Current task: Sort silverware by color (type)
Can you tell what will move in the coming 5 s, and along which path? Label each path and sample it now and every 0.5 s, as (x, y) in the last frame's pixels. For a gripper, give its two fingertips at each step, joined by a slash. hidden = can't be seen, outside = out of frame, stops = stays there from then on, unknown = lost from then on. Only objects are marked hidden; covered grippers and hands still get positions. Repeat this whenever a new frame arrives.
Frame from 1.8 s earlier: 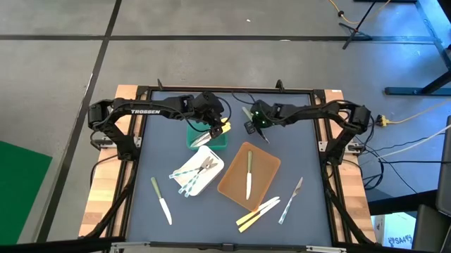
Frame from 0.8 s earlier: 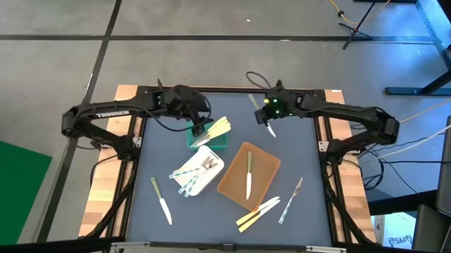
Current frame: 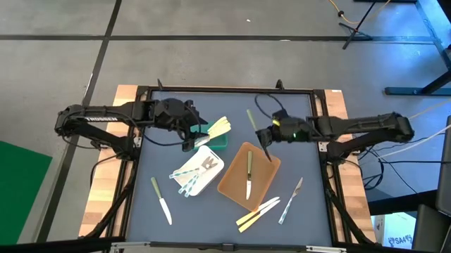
green-handled knife: (259, 136) (255, 151) (250, 165) (248, 175) (248, 176) stops
robot's left gripper: (209, 124)/(209, 134) (209, 132)/(208, 143) (208, 136)/(207, 147) (208, 136)/(208, 146) (208, 135)/(208, 146) (208, 135)/(208, 146) (208, 135)/(208, 146) (208, 135)/(208, 146) (203, 143)/(202, 153) (191, 163)/(190, 173) (168, 183)/(166, 193)
robot's right gripper: (257, 132)/(257, 132) (249, 155)/(249, 155) (246, 167)/(246, 167) stops

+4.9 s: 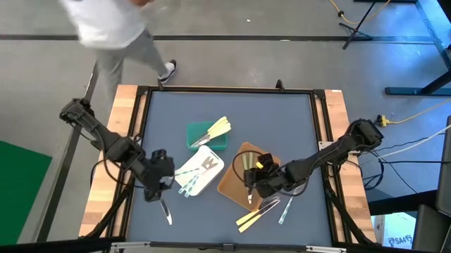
green-handled knife: (161, 201) (161, 201) (161, 201) (161, 201) (161, 201) (161, 201) (161, 201) (161, 202) (161, 202) (164, 206) (173, 217)
robot's left gripper: (172, 178)/(171, 188) (158, 193)/(154, 204) (164, 195)/(157, 204) (164, 194)/(156, 200) (163, 190)/(155, 196) (163, 192)/(156, 198) (163, 195)/(156, 201) (161, 197)/(157, 200) (160, 198)/(158, 200) (162, 202)/(160, 204) (166, 212)/(164, 213)
robot's right gripper: (245, 171)/(249, 170) (245, 168)/(249, 167) (245, 168)/(250, 167) (245, 168)/(249, 167) (245, 170)/(249, 168) (246, 170)/(250, 168) (246, 170)/(249, 168) (246, 170)/(250, 168) (246, 170)/(250, 168) (246, 170)/(250, 168) (255, 163)/(259, 161)

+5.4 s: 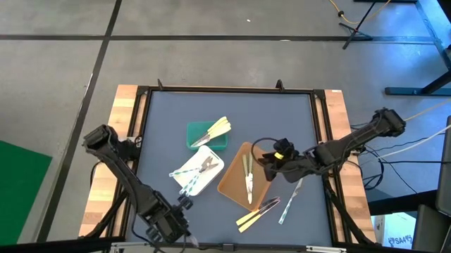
green-handled knife: (180, 225) (210, 223) (236, 198) (247, 179) (247, 176) (246, 176) (247, 177) (247, 177) (245, 178) stops
blue-and-white striped knife: (193, 170) (193, 170) (193, 170) (193, 170) (196, 174) (201, 182) (200, 179) stops
blue-and-white striped knife: (196, 176) (196, 176) (196, 176) (196, 176) (199, 179) (205, 186) (202, 181) stops
blue-and-white striped knife: (197, 176) (197, 176) (197, 176) (197, 176) (201, 180) (207, 186) (204, 183) stops
robot's left gripper: (180, 222)/(178, 224) (209, 228)/(207, 230) (240, 195)/(239, 197) (249, 171)/(247, 172) (249, 168)/(247, 168) (248, 169)/(247, 169) (248, 169)/(246, 169) (248, 168)/(246, 168) (249, 168)/(245, 169) (250, 167)/(245, 169) (251, 164)/(247, 166)
robot's right gripper: (259, 159)/(262, 156) (263, 155)/(266, 152) (264, 156)/(267, 152) (265, 158)/(267, 155) (265, 159)/(267, 155) (265, 159)/(267, 155) (264, 159)/(267, 155) (264, 159)/(267, 155) (264, 159)/(267, 155) (264, 159)/(267, 155) (265, 166)/(267, 161)

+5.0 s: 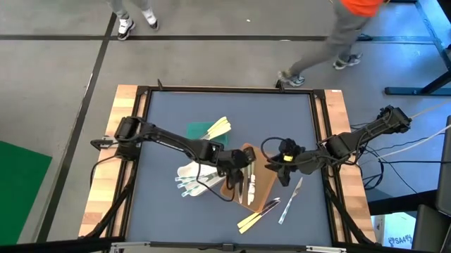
blue-and-white striped knife: (290, 201) (290, 201) (290, 201) (290, 201) (290, 201) (290, 201) (290, 201) (296, 205) (296, 206) (292, 213) (287, 214)
robot's left gripper: (251, 164)/(247, 166) (247, 153)/(243, 157) (236, 158)/(235, 164) (232, 171)/(231, 177) (232, 171)/(231, 178) (232, 171)/(231, 178) (232, 171)/(231, 178) (232, 171)/(231, 178) (232, 171)/(231, 178) (233, 174)/(231, 181) (229, 187)/(227, 194)
robot's right gripper: (265, 166)/(267, 161) (269, 179)/(269, 173) (277, 193)/(276, 187) (295, 217)/(291, 211) (292, 219)/(289, 213) (287, 217)/(284, 212) (286, 215)/(283, 210) (285, 213)/(284, 212) (285, 214)/(284, 213) (280, 221)/(280, 221) (277, 222)/(277, 221)

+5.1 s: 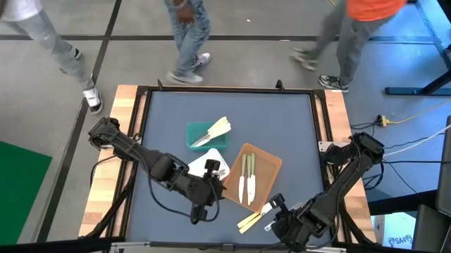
blue-and-white striped knife: (286, 214) (267, 197) (248, 185) (229, 178) (211, 173) (203, 176) stops
robot's left gripper: (227, 189)/(225, 197) (214, 206)/(212, 214) (209, 211)/(208, 219) (209, 211)/(208, 219) (211, 209)/(210, 217) stops
robot's right gripper: (275, 221)/(275, 221) (256, 207)/(256, 206) (234, 187)/(233, 187) (213, 174)/(212, 174) (202, 176)/(202, 175) (199, 180)/(199, 179) (199, 182)/(199, 181) (199, 181)/(199, 180) (200, 182)/(198, 178) (201, 179)/(199, 174) (217, 171)/(215, 165)

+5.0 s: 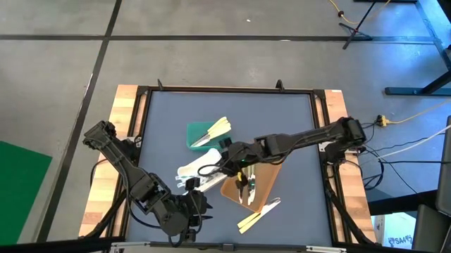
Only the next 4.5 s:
robot's left gripper: (213, 208)/(212, 217) (229, 204)/(230, 212) (242, 212)/(243, 220) (245, 228)/(245, 235) (243, 226)/(244, 232) (238, 228)/(238, 234) (220, 209)/(218, 216) (206, 189)/(204, 196) (206, 187)/(203, 194) (208, 184)/(206, 191)
robot's right gripper: (217, 171)/(215, 165) (241, 170)/(239, 164) (264, 189)/(261, 183) (278, 206)/(276, 200) (275, 207)/(273, 202) (273, 226)/(270, 220) (263, 241)/(259, 236) (254, 235)/(252, 229) (256, 229)/(254, 224) (256, 225)/(254, 219)

